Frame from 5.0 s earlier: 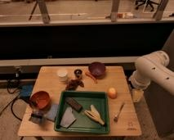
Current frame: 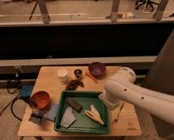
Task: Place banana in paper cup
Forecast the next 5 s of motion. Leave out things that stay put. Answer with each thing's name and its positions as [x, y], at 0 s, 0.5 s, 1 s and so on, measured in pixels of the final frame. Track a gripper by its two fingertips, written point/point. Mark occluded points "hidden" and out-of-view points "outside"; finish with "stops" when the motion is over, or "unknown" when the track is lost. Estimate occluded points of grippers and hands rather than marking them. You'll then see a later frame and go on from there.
robot's right gripper: [112, 118]/[100, 98] [109, 119]/[95, 99] [105, 120]/[90, 101] [100, 121]/[84, 103] [95, 121]/[78, 104] [102, 120]/[84, 105] [109, 117]/[90, 109] [101, 111]/[81, 112] [98, 109]/[80, 113] [100, 114]/[83, 120] [98, 116]/[83, 121]

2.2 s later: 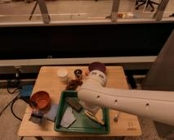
yellow peeled banana: [94, 115] [94, 115] [94, 115] [94, 116] [94, 116] [94, 116] [93, 115] [91, 112] [89, 108] [86, 104] [84, 101]
robot's right gripper: [96, 121]/[79, 104] [107, 118]/[88, 107] [107, 115]/[87, 110] [98, 109]/[79, 112] [99, 111]/[82, 116] [99, 116]/[83, 122] [96, 118]/[85, 121] [91, 118]/[89, 118] [89, 112]/[88, 112] [88, 106]/[86, 106] [86, 100]/[85, 100]

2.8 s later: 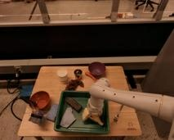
yellow peeled banana: [94, 117] [92, 113] [90, 109] [87, 106] [85, 102] [83, 99] [81, 95] [78, 91] [76, 88] [74, 84] [71, 81]
robot's right gripper: [98, 116]/[83, 121] [93, 119]/[87, 121] [90, 114]/[88, 114] [89, 108]/[86, 109] [86, 101]/[85, 101] [85, 98]/[84, 98] [83, 93]/[82, 93] [81, 89]/[79, 89] [78, 86]/[76, 86] [74, 84]/[73, 84] [70, 81]/[69, 82]

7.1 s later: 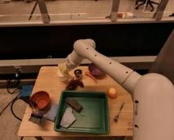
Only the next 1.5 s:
yellow peeled banana: [65, 72] [63, 69] [61, 67] [59, 66]
robot's right gripper: [65, 73]/[64, 74] [62, 69]/[61, 69] [60, 67]/[59, 67] [57, 66]/[56, 66]

